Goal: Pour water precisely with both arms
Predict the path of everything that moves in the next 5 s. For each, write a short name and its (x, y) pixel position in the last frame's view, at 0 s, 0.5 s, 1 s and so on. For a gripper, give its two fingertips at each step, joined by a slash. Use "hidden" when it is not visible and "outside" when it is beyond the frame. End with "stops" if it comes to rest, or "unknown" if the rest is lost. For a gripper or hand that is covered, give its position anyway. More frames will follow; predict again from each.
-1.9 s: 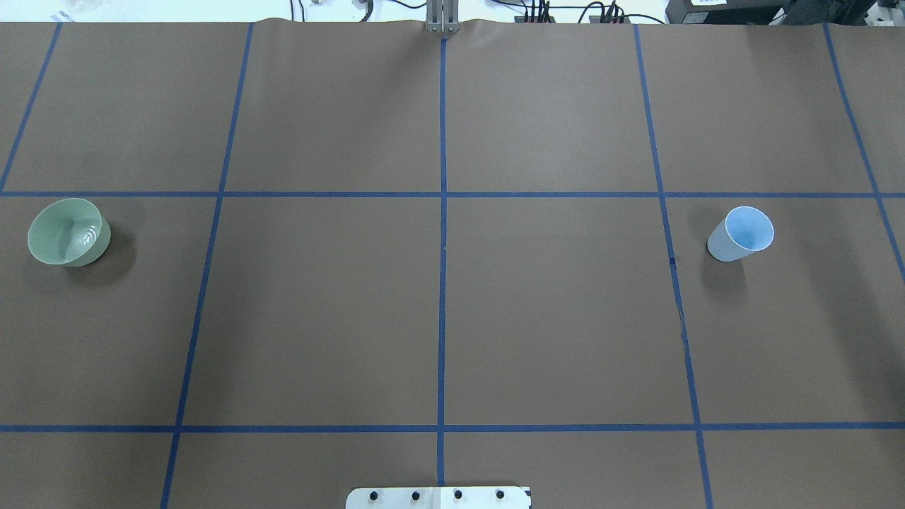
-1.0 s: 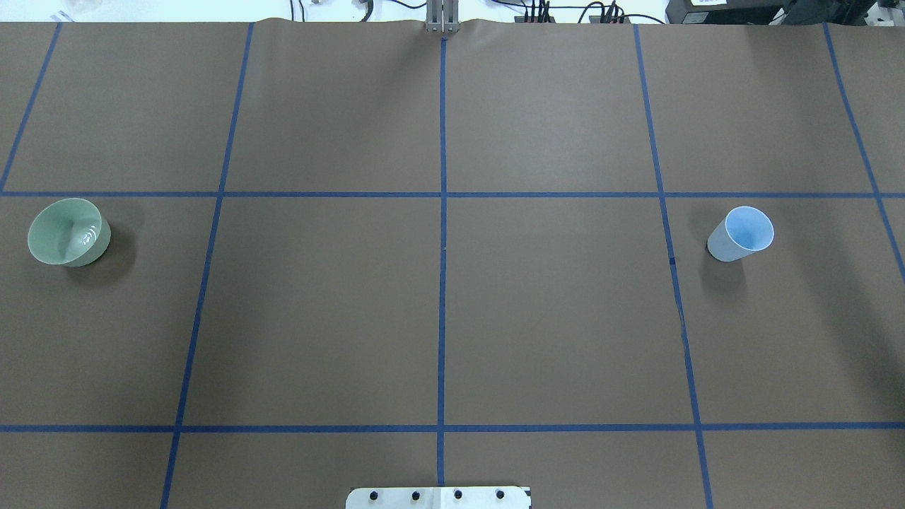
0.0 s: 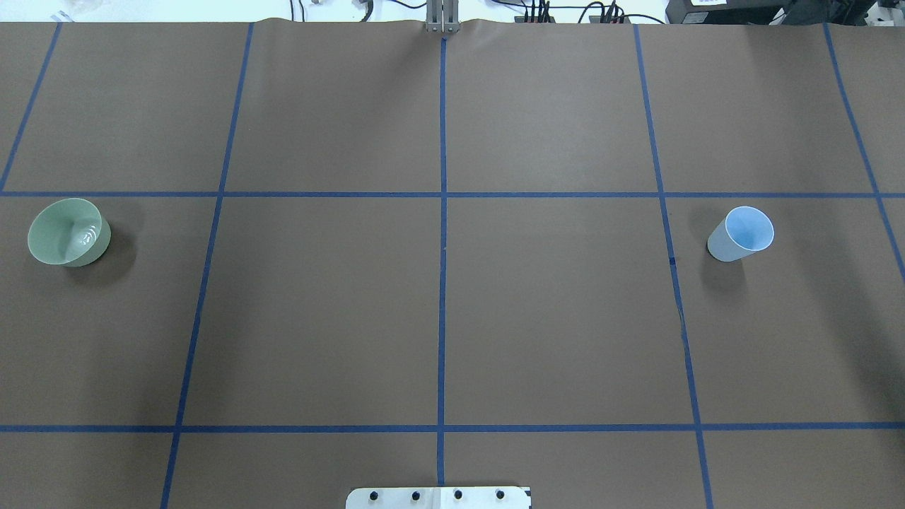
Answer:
pale green bowl: (69, 233) (69, 233) (69, 233) (69, 233) (78, 233) (111, 217) (226, 205) (364, 225) (424, 238) (436, 242) (449, 246)
robot's left gripper: outside outside outside/(12, 219) (11, 203)/(57, 212) (49, 215)/(68, 220) (82, 210)/(83, 210) (187, 188)/(189, 188) (340, 226)/(342, 226) (412, 234)/(414, 234) (412, 236)/(419, 237) (367, 196)/(414, 202)

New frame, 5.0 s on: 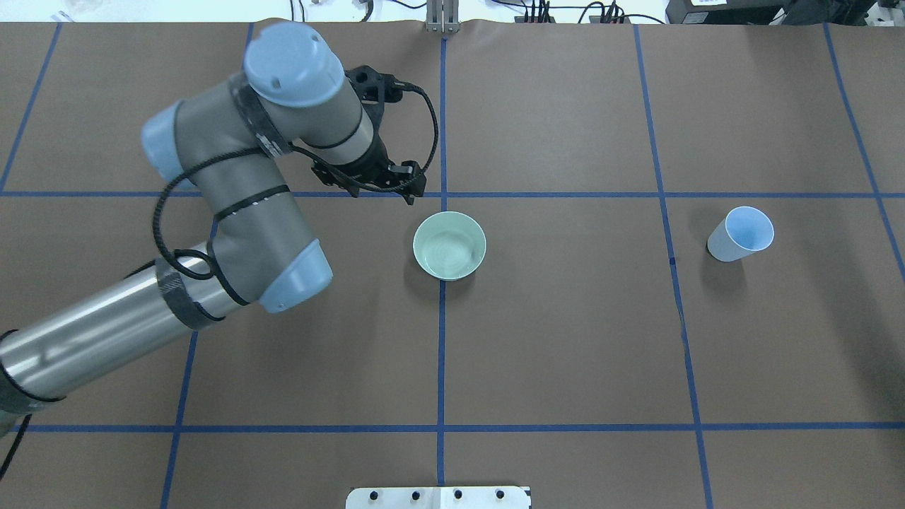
robot's left gripper: (356, 190)/(405, 197) (164, 112)/(223, 139) outside outside outside outside outside stops
robot's right gripper: outside outside (870, 170)/outside (796, 192)/(856, 200) (736, 220)/(797, 237) (722, 245)/(780, 265) (711, 248)/(766, 266) (704, 248)/(758, 265) (709, 242)/(762, 260) (721, 227)/(774, 246) (716, 218)/(765, 236)

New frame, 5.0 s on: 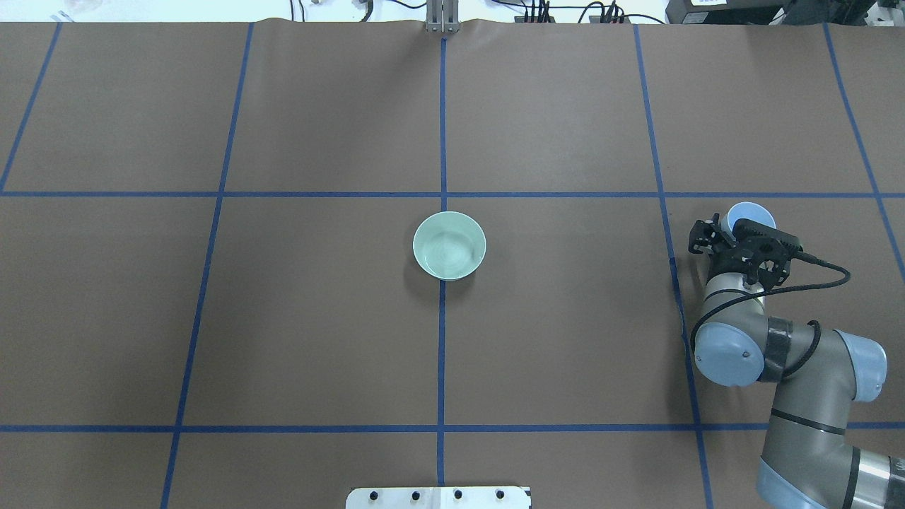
light blue cup: (742, 229) (747, 220) (734, 205) (675, 209) (617, 212) (558, 225) (507, 236) (496, 243) (495, 248) (491, 252) (488, 253)
robot's right gripper: (717, 218)/(766, 236) (729, 213)/(768, 228) (714, 198)/(754, 209) (669, 192)/(711, 192) (596, 216)/(632, 196) (536, 244)/(562, 213) (490, 260)/(512, 227) (483, 262)/(506, 230) (484, 264)/(508, 232) (475, 266)/(500, 234) (471, 267)/(497, 234)

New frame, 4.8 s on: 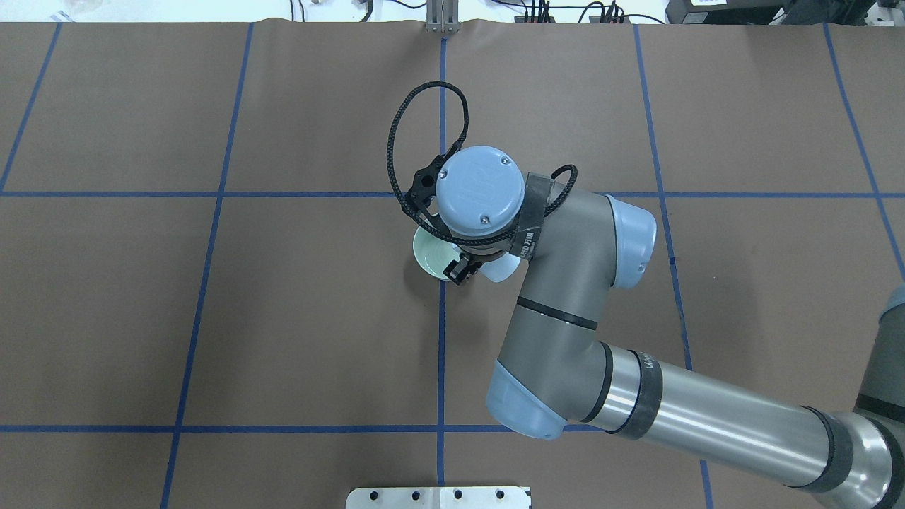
light blue cup: (488, 253) hidden hidden (477, 257) (468, 247) (460, 238) (454, 230) (519, 160) (551, 137) (620, 119) (709, 124)
robot's left gripper: outside outside outside outside outside outside outside outside outside outside/(13, 162) (92, 157)/(141, 168)
robot's right gripper: (473, 267)/(499, 234) (468, 268)/(494, 235) (465, 272)/(492, 238) (462, 272)/(489, 237) (450, 268)/(477, 232) (451, 265)/(478, 227) (440, 235)/(470, 198) (475, 188)/(514, 158) (521, 138)/(564, 117) (591, 116)/(636, 107) (680, 123)/(725, 122)

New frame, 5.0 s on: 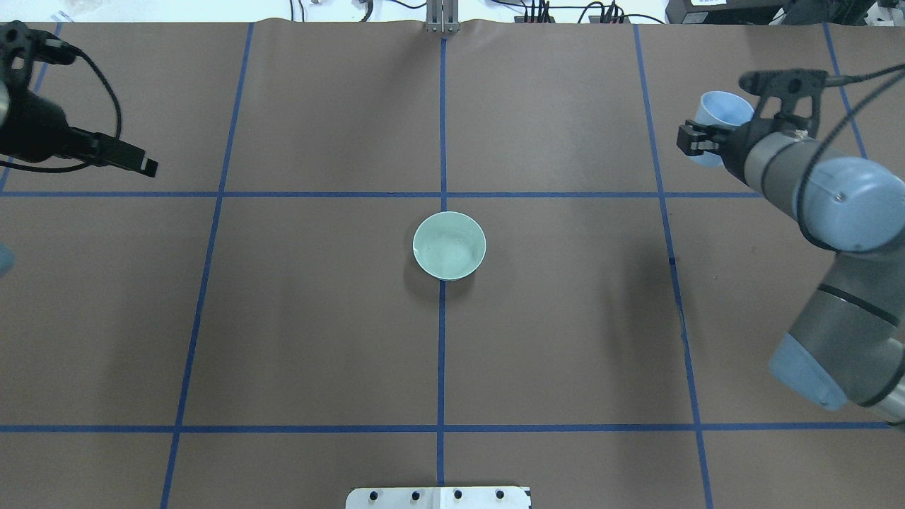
light blue cup: (720, 127) (782, 167) (771, 209) (763, 219) (760, 226) stops
robot's left gripper: (104, 159)/(154, 170) (218, 193)/(269, 199) (244, 200)/(296, 205) (250, 198)/(302, 203) (258, 202)/(310, 206) (288, 217)/(343, 212) (340, 232)/(396, 223) (365, 239)/(418, 231) (386, 245)/(427, 239) (413, 248)/(425, 246) (429, 243)/(430, 243)
robot's right gripper: (689, 127)/(734, 126) (758, 166)/(801, 165) (745, 206)/(786, 203) (735, 212)/(786, 208) (741, 206)/(796, 202) (776, 174)/(828, 167) (864, 149)/outside outside outside stops

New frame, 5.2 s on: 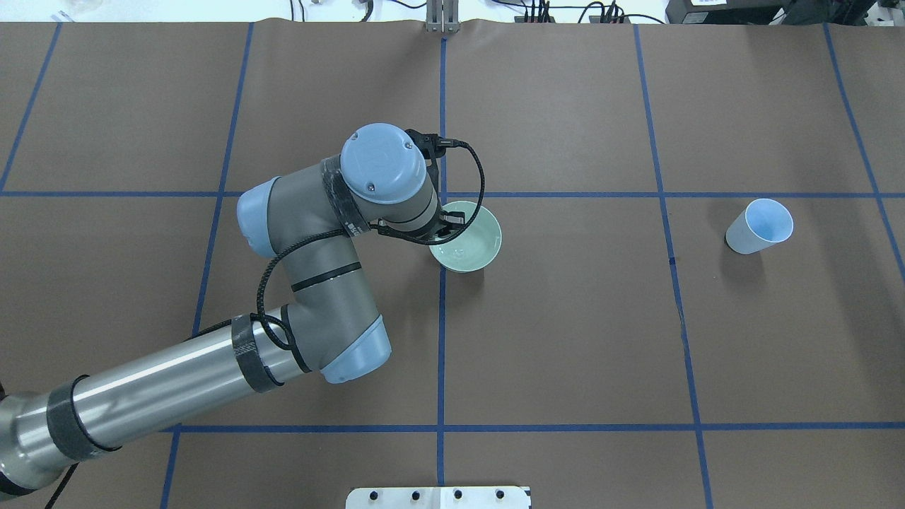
pale green bowl: (465, 236) (367, 228) (268, 221) (168, 228) (109, 238) (100, 244) (93, 249) stops
robot's left gripper: (428, 236)/(430, 236) (357, 218)/(358, 218) (243, 210)/(244, 210) (130, 213)/(131, 214) (73, 226)/(74, 227) (68, 231)/(69, 231) (51, 214)/(74, 228) outside outside outside outside

